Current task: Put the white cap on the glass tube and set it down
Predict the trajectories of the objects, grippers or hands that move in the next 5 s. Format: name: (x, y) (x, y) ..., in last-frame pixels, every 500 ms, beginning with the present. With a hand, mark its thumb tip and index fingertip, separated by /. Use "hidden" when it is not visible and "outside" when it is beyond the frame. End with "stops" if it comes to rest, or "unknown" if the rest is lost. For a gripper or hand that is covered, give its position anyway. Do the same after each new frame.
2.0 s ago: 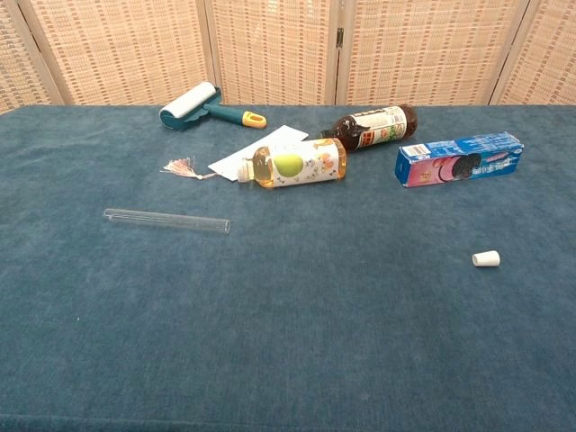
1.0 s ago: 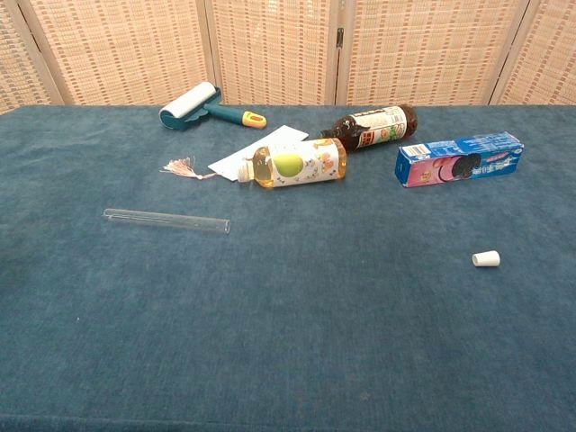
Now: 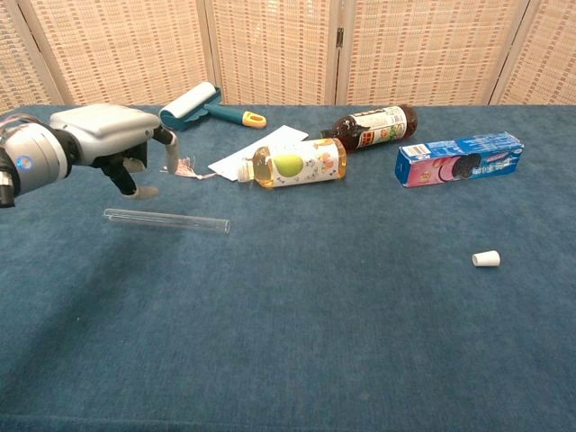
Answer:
clear glass tube: (167, 220) (167, 220) (167, 221) (168, 221) (169, 220) (161, 199) (112, 173) (106, 181) (111, 193) (112, 197) (112, 202)
left robot hand: (157, 191)/(172, 172) (171, 214)/(183, 199) (174, 226)/(184, 212) (173, 229)/(181, 217) (175, 228)/(182, 216) (167, 205)/(171, 192) (117, 182)/(122, 165) (110, 191)/(116, 174) (115, 202)/(121, 185) (116, 208)/(122, 191) (116, 213)/(121, 196)
right robot hand: outside outside outside outside outside outside outside (574, 166)/(554, 183) (564, 218)/(533, 243) (533, 233)/(503, 260) (509, 227)/(487, 259)

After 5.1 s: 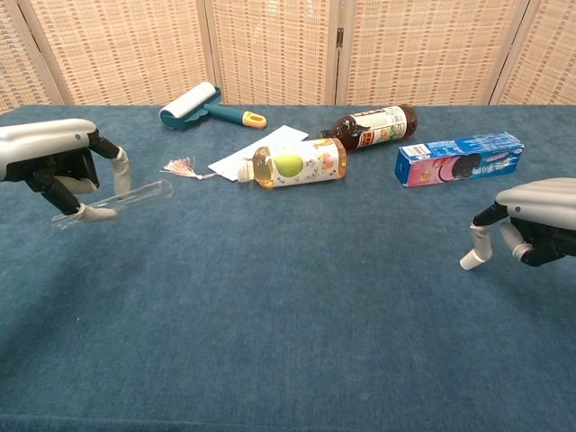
clear glass tube: (112, 203) (113, 203) (114, 200) (109, 199) (104, 203) (107, 210) (109, 211) (107, 213) (107, 214) (118, 184) (161, 135)
small white cap: (472, 259) (470, 258) (469, 257) (469, 257) (469, 257) (469, 257) (469, 257) (469, 257) (469, 257) (470, 210) (457, 101)
left robot hand: (116, 214)/(121, 197) (117, 213)/(123, 196) (118, 210)/(124, 193) (112, 210)/(118, 193) (106, 214)/(113, 197) (110, 219)/(117, 203) (111, 221)/(118, 204) (110, 222)/(117, 205) (110, 223)/(118, 206) (120, 194)/(127, 177) (163, 145)/(168, 128)
right robot hand: (504, 225)/(484, 258) (514, 220)/(485, 227) (534, 213)/(491, 176) (541, 221)/(481, 127) (508, 240)/(491, 219) (494, 259)/(478, 239) (482, 262)/(465, 243) (474, 262)/(460, 245) (473, 261)/(461, 248) (475, 213)/(463, 201) (463, 105)/(452, 90)

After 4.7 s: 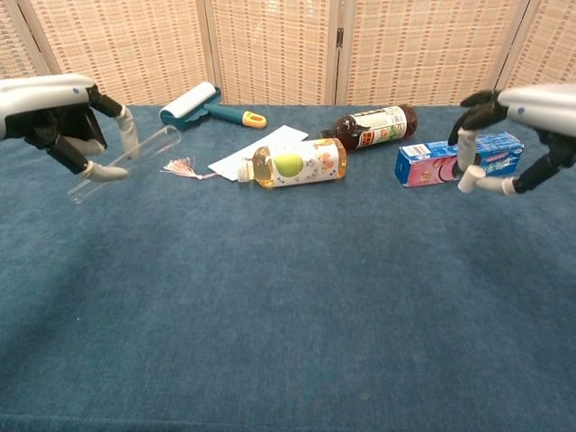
clear glass tube: (125, 164) (184, 115) (229, 115) (248, 105) (254, 101) (260, 98) (261, 103) (260, 107) (240, 120) (205, 160) (221, 193)
small white cap: (472, 178) (447, 50) hidden (332, 3) (324, 7) (316, 12) (312, 18) (320, 30) (309, 61) (279, 157) (287, 211)
left robot hand: (127, 174)/(133, 158) (187, 125)/(191, 109) (230, 123)/(233, 108) (251, 112)/(252, 98) (258, 107)/(258, 94) (265, 104)/(263, 90) (268, 105)/(267, 91) (267, 109)/(267, 96) (251, 124)/(251, 109) (215, 168)/(220, 152) (228, 203)/(233, 191)
right robot hand: (478, 182)/(465, 169) (454, 53)/(444, 37) (374, 0)/(367, 0) (342, 1)/(331, 0) (334, 5)/(324, 0) (325, 10)/(317, 0) (319, 18)/(315, 0) (320, 42)/(316, 17) (344, 47)/(343, 4) (433, 31)/(436, 0) (464, 40)/(468, 0)

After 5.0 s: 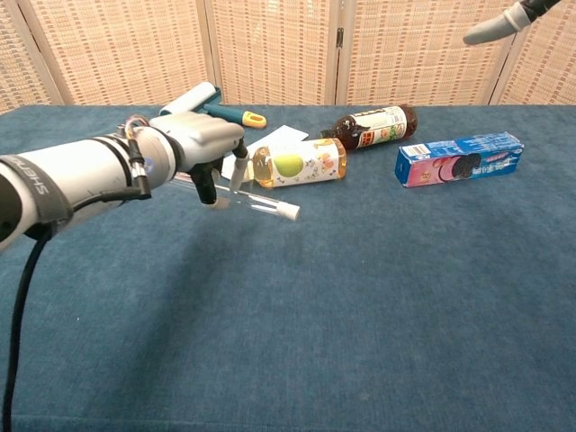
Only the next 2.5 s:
clear glass tube: (221, 193) (235, 213) (239, 223) stops
small white cap: (287, 211) (297, 232) (301, 240) stops
left robot hand: (228, 203)/(233, 191) (238, 221)/(244, 209) (238, 226)/(251, 209) (191, 184)/(211, 159) outside outside
right robot hand: (464, 40)/(468, 0) (473, 47)/(481, 0) (487, 45)/(497, 0) outside outside outside

